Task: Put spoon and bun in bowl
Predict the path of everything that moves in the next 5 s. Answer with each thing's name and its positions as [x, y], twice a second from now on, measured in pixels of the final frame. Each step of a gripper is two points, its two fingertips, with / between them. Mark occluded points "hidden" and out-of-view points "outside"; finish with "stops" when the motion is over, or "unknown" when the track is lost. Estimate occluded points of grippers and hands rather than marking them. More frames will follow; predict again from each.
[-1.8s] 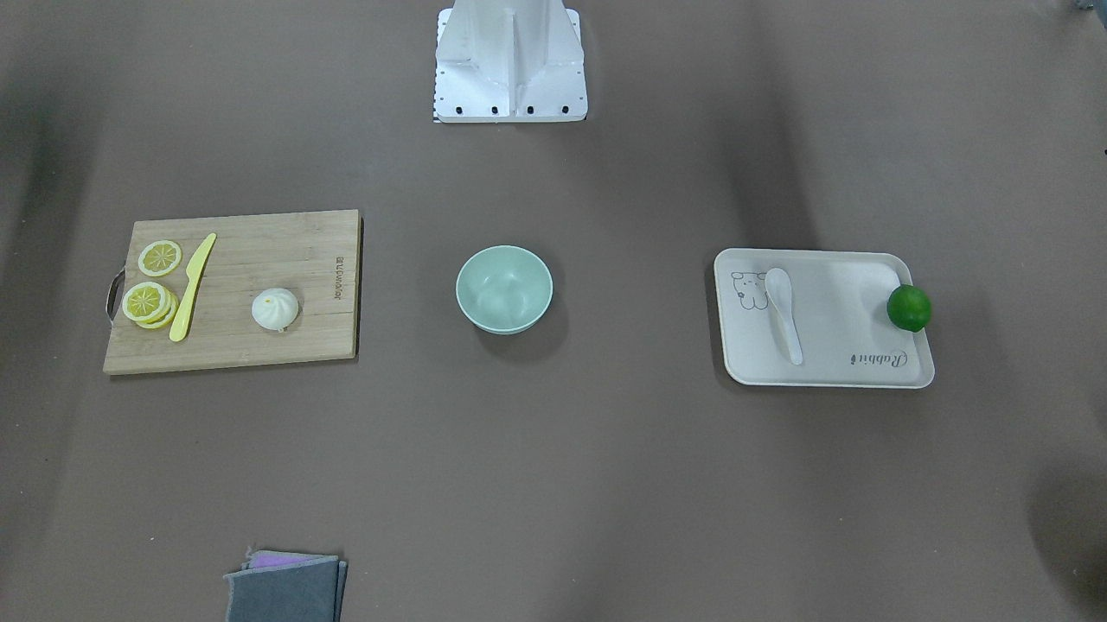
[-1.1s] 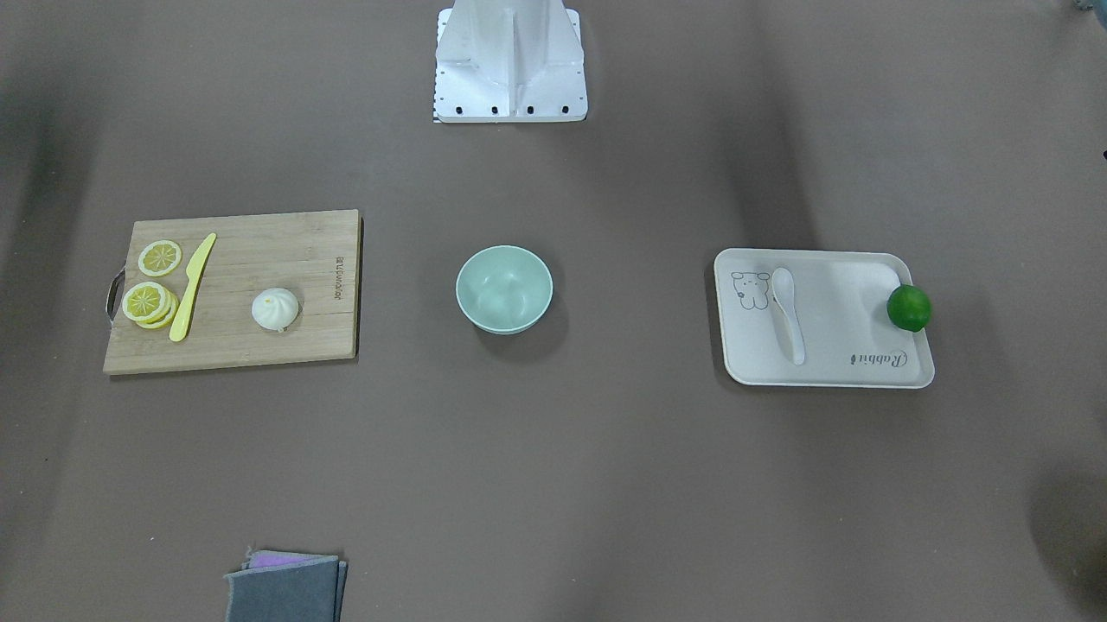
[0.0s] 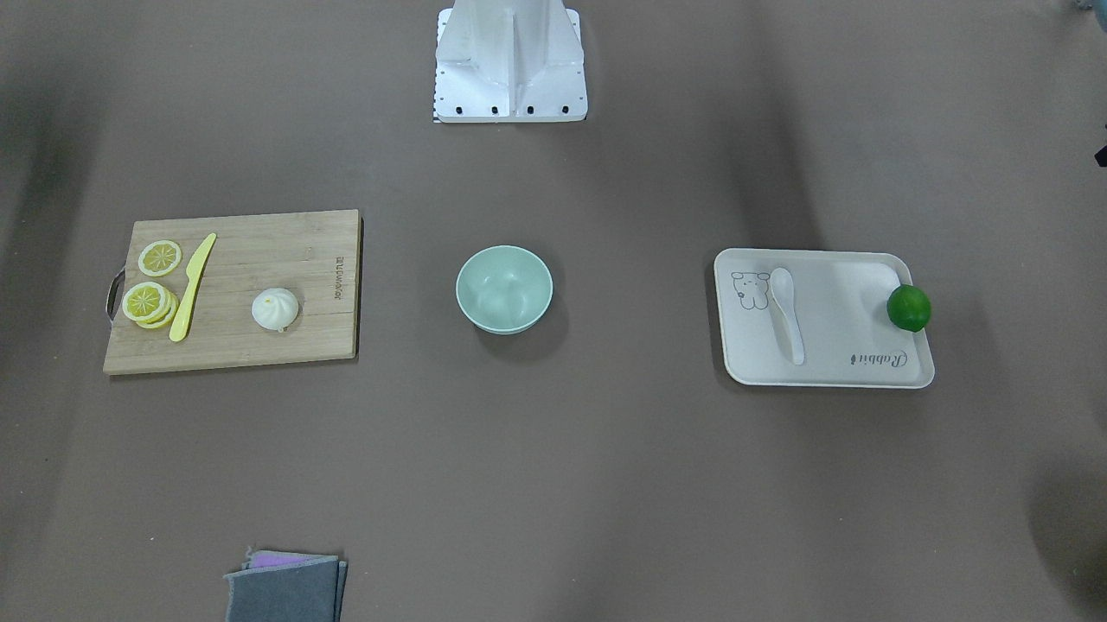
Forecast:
white spoon: [785, 314] [785, 314] [785, 314] [785, 314] [785, 314] [785, 314] [785, 314] [775, 313] [758, 310] [741, 307] [689, 301]
robot's left gripper: outside/[1104, 162] outside/[1104, 162] outside/[1090, 195] [1014, 259]/[953, 255] [886, 299]/[826, 297] [840, 329]/[784, 328] [827, 330]/[777, 330] [814, 331]/[775, 330] [792, 332]/[782, 332] [763, 336]/[753, 336] [686, 326]/[675, 325]
robot's right gripper: outside outside outside outside outside [86, 242]/[22, 256] [169, 247]/[105, 264] [200, 246]/[137, 265] [212, 245]/[149, 265] [242, 251]/[180, 269] [270, 267]/[209, 284]

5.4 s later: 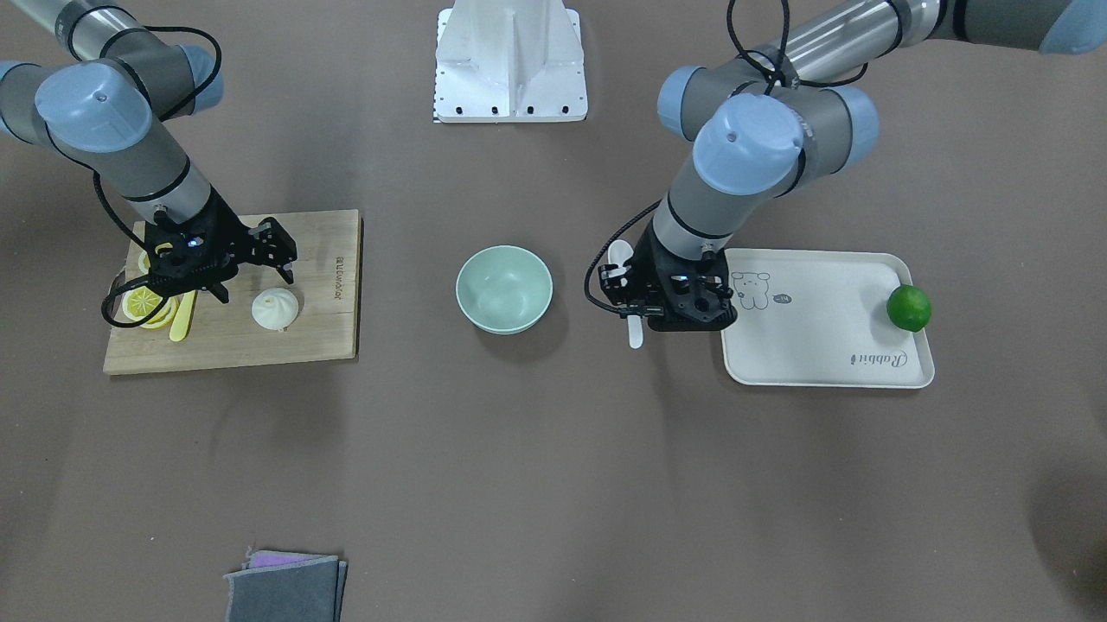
white spoon: [626, 294] [545, 283] [515, 301] [510, 311] stops
white bun: [275, 309] [275, 309] [276, 309] [280, 308] [343, 298] [403, 289] [451, 283] [496, 278] stops
robot's left gripper: [617, 309]/[606, 309] [553, 298]/[542, 298] [522, 309]/[511, 310] [528, 319]/[497, 319] [567, 308]/[502, 308] [744, 287]/[678, 277] [863, 284]/[795, 271] [873, 284]/[805, 271] [911, 279]/[844, 268] [1046, 264]/[974, 251] outside/[1080, 223]
robot's right gripper: [292, 286]/[232, 303] [292, 297]/[242, 311] [278, 303]/[267, 306] [285, 301]/[278, 303] [319, 298]/[314, 299] [413, 277]/[407, 278] [493, 265]/[488, 266] [510, 261]/[484, 264] [424, 250]/[360, 259] [195, 269]/[122, 281] [11, 242]/outside

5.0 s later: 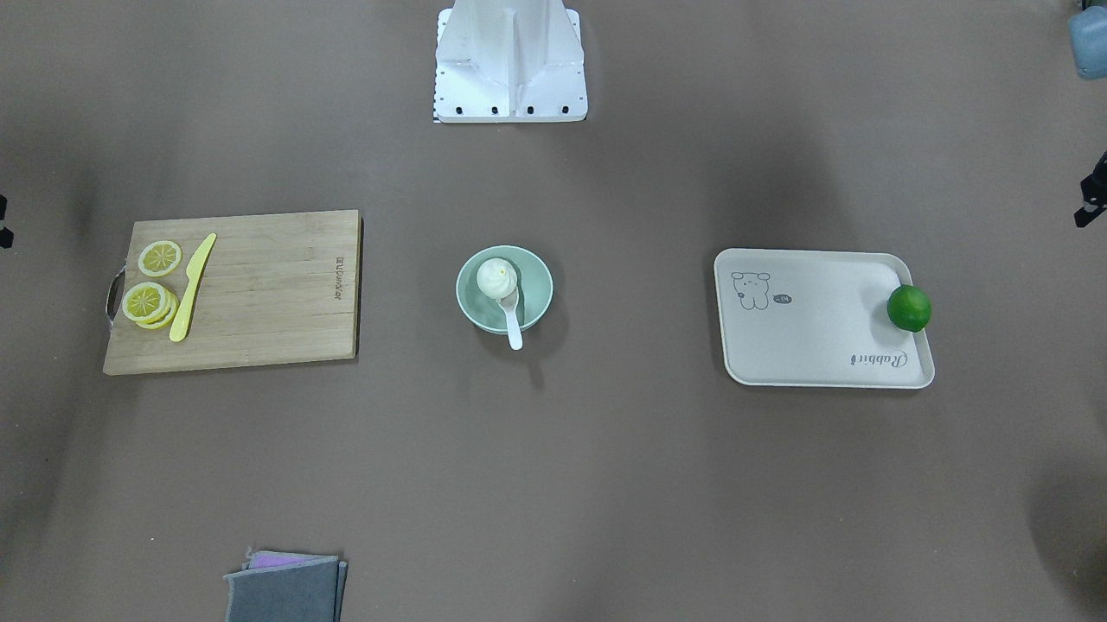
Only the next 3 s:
robot's left gripper: outside/[1078, 223] outside outside/[1105, 196] outside/[1100, 188] outside/[1099, 188] outside/[1102, 189] outside
robot's right gripper: [13, 243]/outside outside outside outside stops

